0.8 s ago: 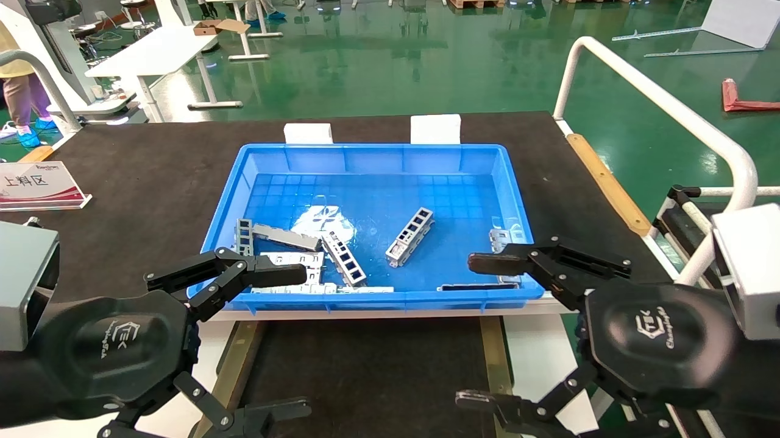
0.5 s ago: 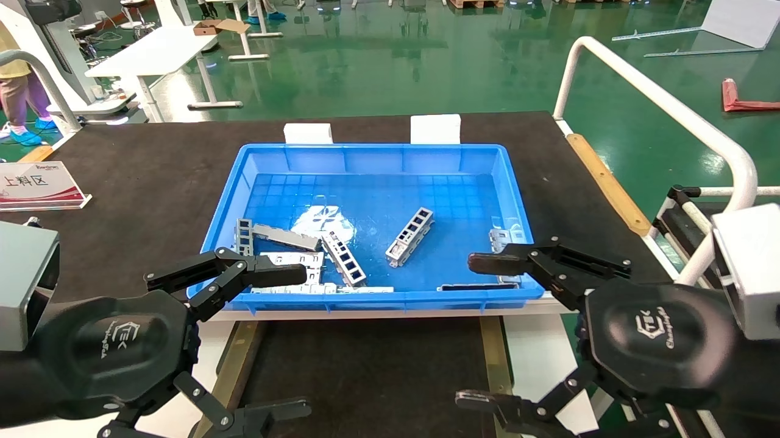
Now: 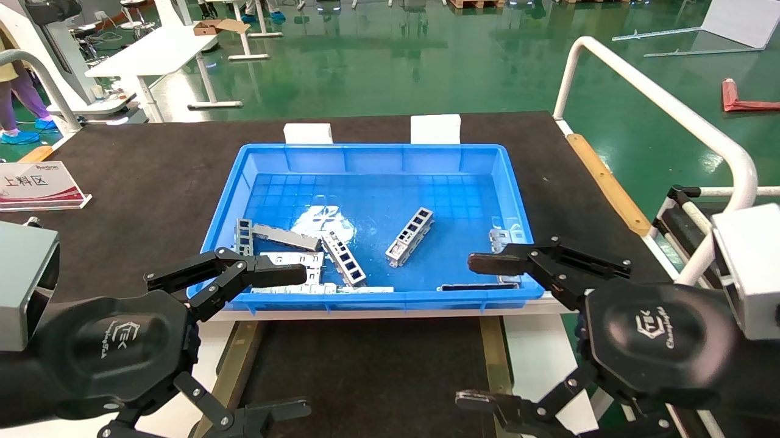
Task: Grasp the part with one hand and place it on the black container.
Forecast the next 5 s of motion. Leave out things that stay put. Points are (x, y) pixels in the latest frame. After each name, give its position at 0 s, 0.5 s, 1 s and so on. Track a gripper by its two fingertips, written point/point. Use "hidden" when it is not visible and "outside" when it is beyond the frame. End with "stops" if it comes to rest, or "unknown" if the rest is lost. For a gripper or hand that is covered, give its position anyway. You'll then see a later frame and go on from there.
grey metal slotted bracket: (409, 237) (409, 237) (409, 237) (409, 237) (409, 237) (409, 237) (409, 237) (409, 237) (409, 237) (407, 235) (422, 209)
robot's left gripper: (281, 383)/(281, 276) (281, 383)/(281, 276) (291, 373)/(287, 272) (338, 326)/(324, 249) (387, 263)/(362, 214) (415, 228)/(385, 193) (416, 236)/(385, 206) (416, 245)/(385, 217) (412, 248)/(386, 226) (404, 241)/(391, 230) (417, 216)/(411, 210)
robot's right gripper: (493, 379)/(495, 275) (493, 379)/(495, 275) (493, 378)/(495, 275) (493, 378)/(495, 275) (493, 378)/(495, 275) (493, 378)/(495, 275) (493, 378)/(495, 275) (492, 377)/(494, 275) (483, 363)/(486, 284) (474, 339)/(476, 303) (473, 324)/(473, 315)

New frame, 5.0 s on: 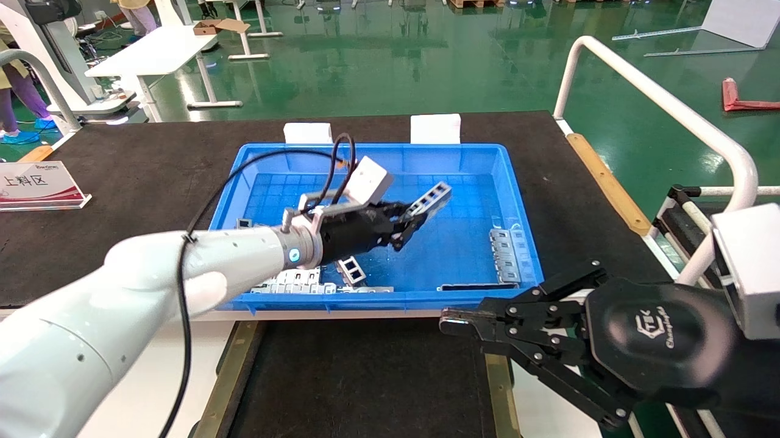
grey metal slotted bracket: (422, 209) (455, 215) (424, 322) (392, 402) (377, 377) (377, 362) (379, 359) stops
robot's left gripper: (417, 216)/(411, 210) (434, 232)/(429, 224) (413, 345)/(409, 334) (381, 398)/(375, 392) (370, 376)/(363, 374) (373, 362)/(366, 363) (371, 361)/(364, 363) (373, 361)/(365, 363) (378, 372)/(362, 372) (372, 417)/(345, 399) (363, 425)/(334, 389)
robot's right gripper: (473, 324)/(473, 315) (473, 322)/(473, 317) (473, 322)/(473, 317) (473, 322)/(473, 317) (473, 322)/(473, 317) (473, 322)/(473, 317) (473, 322)/(473, 317) (473, 324)/(473, 316) (474, 338)/(476, 303) (483, 361)/(485, 285) (492, 376)/(494, 276)

